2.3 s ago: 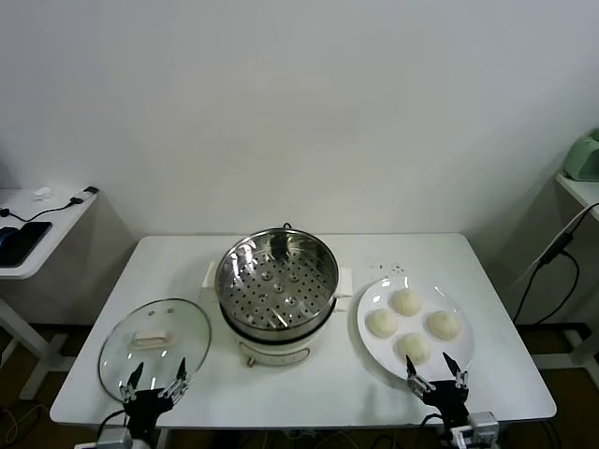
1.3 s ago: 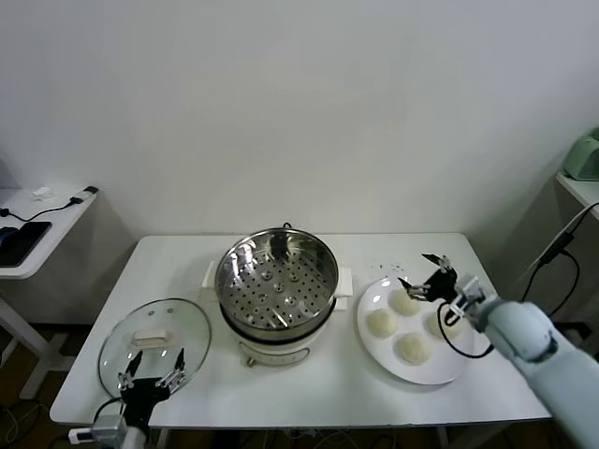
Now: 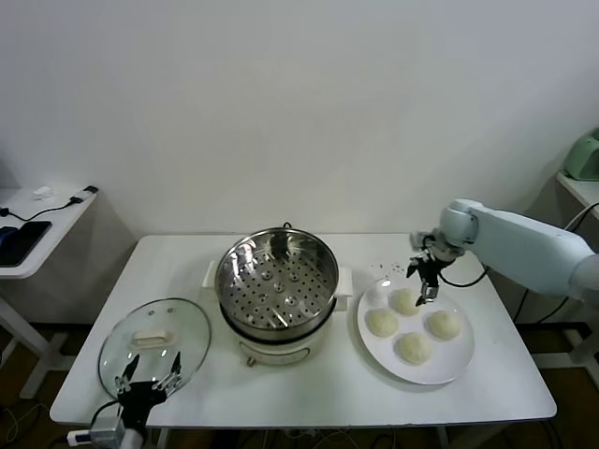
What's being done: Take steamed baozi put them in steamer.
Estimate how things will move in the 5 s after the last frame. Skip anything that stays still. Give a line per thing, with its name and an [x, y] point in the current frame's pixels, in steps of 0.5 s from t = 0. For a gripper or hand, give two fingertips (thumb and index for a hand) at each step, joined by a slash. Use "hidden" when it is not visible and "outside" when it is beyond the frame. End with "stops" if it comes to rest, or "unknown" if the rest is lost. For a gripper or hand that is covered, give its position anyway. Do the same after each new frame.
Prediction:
white baozi: [405, 301] [404, 301] [404, 290] [350, 241] [297, 247] [287, 255] [282, 257] stops
left gripper: [139, 354]/[180, 351] [137, 354]/[178, 351] [138, 353]/[179, 350] [142, 353]/[183, 350] [144, 356]/[186, 354] [146, 359]/[188, 357] [144, 360]/[187, 358] [146, 359]/[188, 357] [146, 355]/[189, 353] [148, 359]/[191, 357] [145, 363]/[188, 360]
right gripper: [416, 305]/[407, 277] [409, 311]/[402, 286] [405, 301]/[400, 279] [355, 250]/[345, 229] [309, 252]/[286, 239] [300, 254]/[274, 250] [296, 256]/[270, 252] [304, 254]/[263, 247] [353, 231]/[323, 210] [397, 305]/[381, 274] [396, 333]/[388, 300]

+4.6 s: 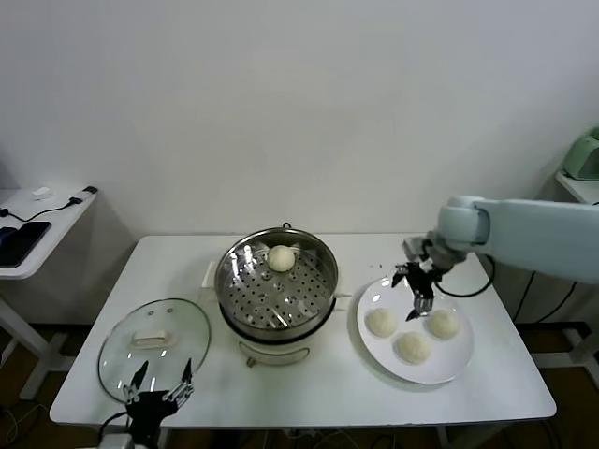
white baozi: [382, 323] [382, 323] [382, 323] [351, 300] [320, 277] [289, 254] [271, 266] [253, 278] [246, 283] stops
right gripper: [406, 320]/[392, 287] [393, 336]/[387, 303] [386, 334]/[382, 308] [354, 311]/[351, 284] [323, 287]/[319, 261] [292, 264]/[288, 238] [274, 277]/[267, 252] [256, 290]/[245, 266] [286, 306]/[274, 279] [348, 323]/[336, 293] [411, 340]/[398, 306]

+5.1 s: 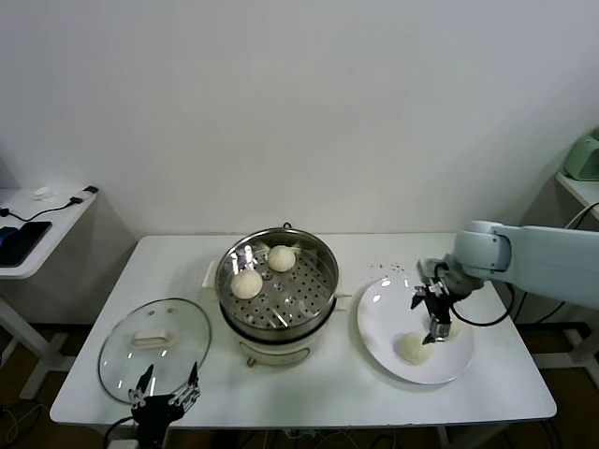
white baozi: [414, 348] [414, 348] [414, 348] [395, 306] [375, 264] [326, 265] [287, 296] [274, 310] stops
right gripper: [423, 343]/[411, 309] [424, 357]/[416, 323] [418, 360]/[412, 327] [400, 317]/[392, 288] [383, 274]/[371, 249] [338, 271]/[317, 254] [302, 295]/[273, 288] [291, 309]/[258, 305] [295, 291]/[257, 281] [332, 289]/[299, 271] [387, 308]/[363, 284]

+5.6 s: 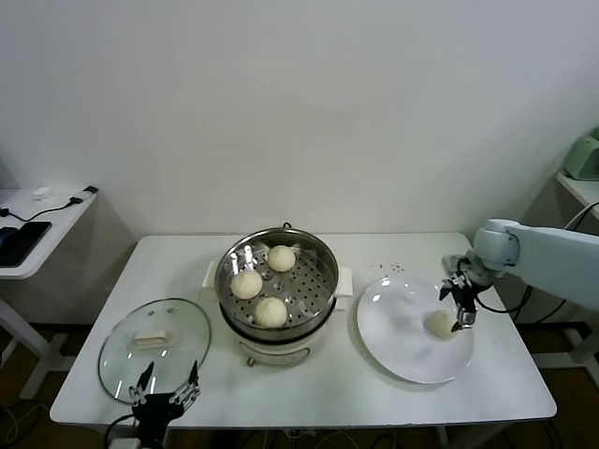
white baozi: [444, 325] [444, 325] [444, 325] [426, 300] [367, 251] [320, 266] [312, 282] [308, 285] stops
left gripper: [153, 361]/[197, 360] [153, 360]/[197, 359] [154, 359]/[197, 358] [156, 358]/[200, 357] [162, 356]/[206, 356] [160, 357]/[204, 356] [162, 356]/[205, 355] [162, 356]/[205, 355] [160, 352]/[204, 351] [155, 350]/[200, 349] [148, 348]/[193, 347]
right gripper: [452, 331]/[440, 299] [453, 340]/[442, 309] [448, 335]/[443, 311] [431, 311]/[425, 287] [372, 262]/[367, 236] [325, 276]/[321, 250] [317, 291]/[313, 266] [312, 290]/[307, 261] [305, 253]/[304, 222] [324, 246]/[332, 220] [361, 260]/[380, 243]

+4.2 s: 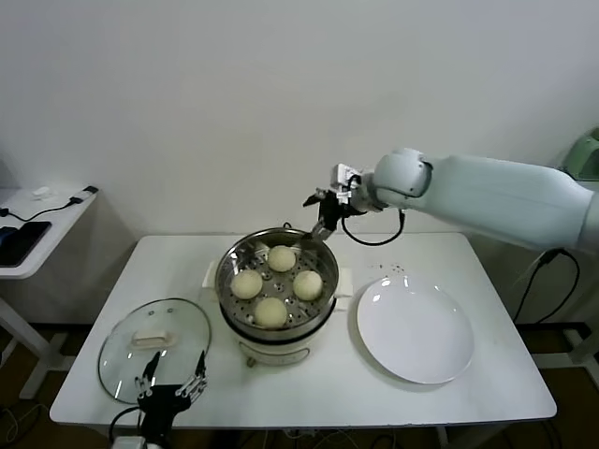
glass lid with white handle: [154, 350] [154, 350] [154, 350] [154, 350] [154, 350] [154, 350] [154, 350] [154, 350] [153, 350] [145, 337] [140, 305]
left gripper: [159, 351]/[204, 350] [152, 349]/[197, 348] [146, 347]/[190, 346] [140, 344]/[182, 344] [137, 335]/[168, 344] [134, 327]/[154, 343] [134, 321]/[148, 341] [136, 319]/[145, 339] [139, 325]/[143, 338] [130, 312]/[132, 324] [119, 277]/[122, 290]
right gripper: [302, 238]/[303, 206] [339, 252]/[351, 229] [375, 266]/[399, 252] [404, 280]/[437, 274] [401, 298]/[434, 294] [399, 316]/[432, 313] [399, 324]/[434, 322] [401, 325]/[435, 323] [399, 325]/[434, 323] [403, 326]/[438, 325] [407, 324]/[443, 323]

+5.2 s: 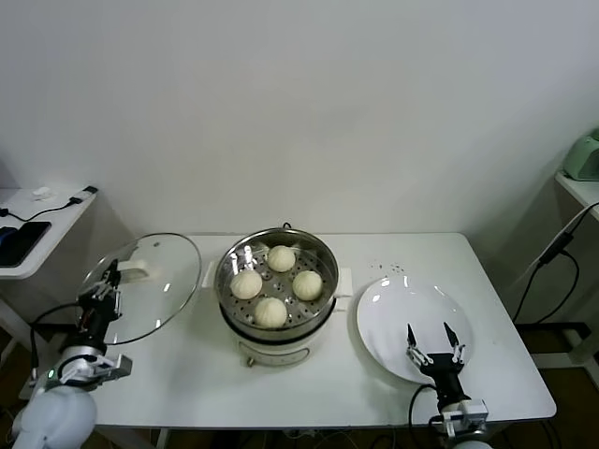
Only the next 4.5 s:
glass lid with white handle: [139, 288] [185, 270] [251, 273] [275, 276] stops
black smartphone: [21, 244] [21, 244] [19, 249] [5, 268] hidden hidden hidden hidden hidden hidden
left gripper: [116, 259]/[120, 272] [166, 239]/[169, 251] [232, 239]/[237, 252] [261, 243]/[265, 254] [266, 247]/[269, 258] [266, 248]/[269, 260] [261, 243]/[275, 265] [207, 253]/[246, 270] [149, 293]/[192, 294] [142, 314]/[183, 314]
human hand: outside outside [11, 239]/[44, 243] [0, 273]/[19, 278] outside outside outside outside outside outside

